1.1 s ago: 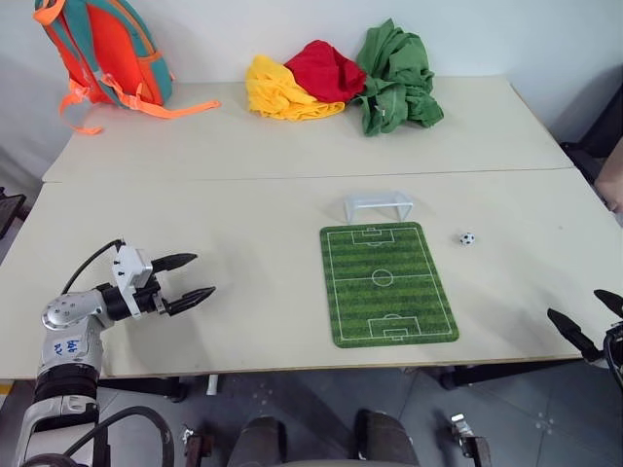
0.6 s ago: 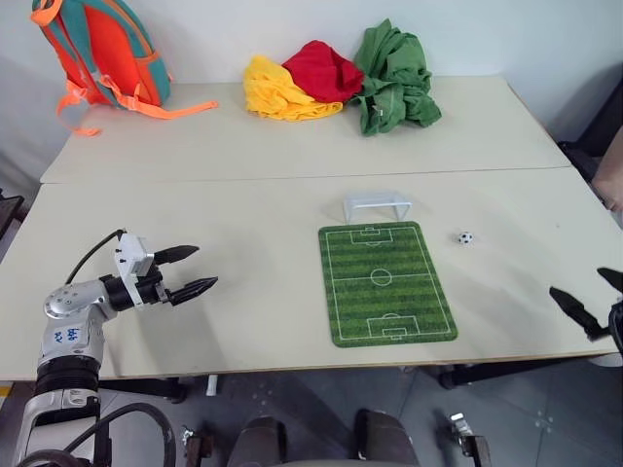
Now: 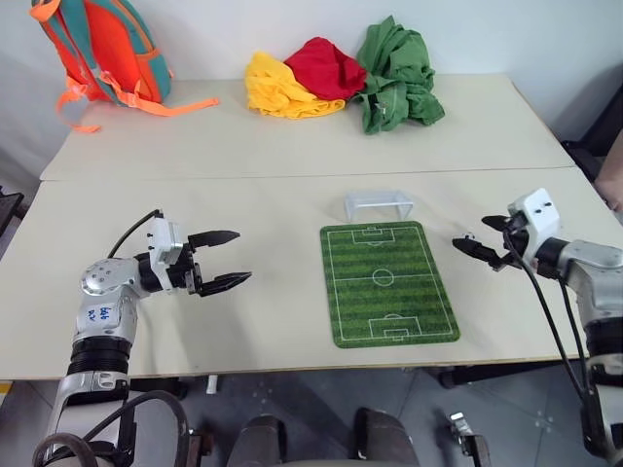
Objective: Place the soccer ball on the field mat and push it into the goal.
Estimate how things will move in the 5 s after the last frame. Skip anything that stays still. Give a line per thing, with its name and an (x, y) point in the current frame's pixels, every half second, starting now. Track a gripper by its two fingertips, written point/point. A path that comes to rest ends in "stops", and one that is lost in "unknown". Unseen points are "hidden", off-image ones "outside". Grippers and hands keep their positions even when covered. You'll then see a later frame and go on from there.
small soccer ball: (466, 238) (464, 233) (449, 239) (396, 298) (386, 330) (391, 325) (392, 327) (394, 327) (393, 323) (390, 285) (389, 226)
left gripper: (240, 234)/(252, 273) (240, 236)/(253, 277) (243, 245)/(254, 287) (260, 277)/(264, 324) (263, 297)/(265, 350) (257, 297)/(258, 351) (257, 292)/(259, 345) (260, 286)/(262, 338) (260, 289)/(263, 341) (258, 278)/(264, 327) (257, 257)/(268, 300)
right gripper: (481, 220)/(452, 241) (465, 220)/(447, 235) (446, 233)/(440, 245) (389, 291)/(389, 309) (379, 321)/(382, 340) (383, 313)/(386, 334) (383, 310)/(386, 338) (377, 319)/(380, 339) (376, 329)/(377, 338) (404, 308)/(403, 315) (449, 269)/(446, 276)

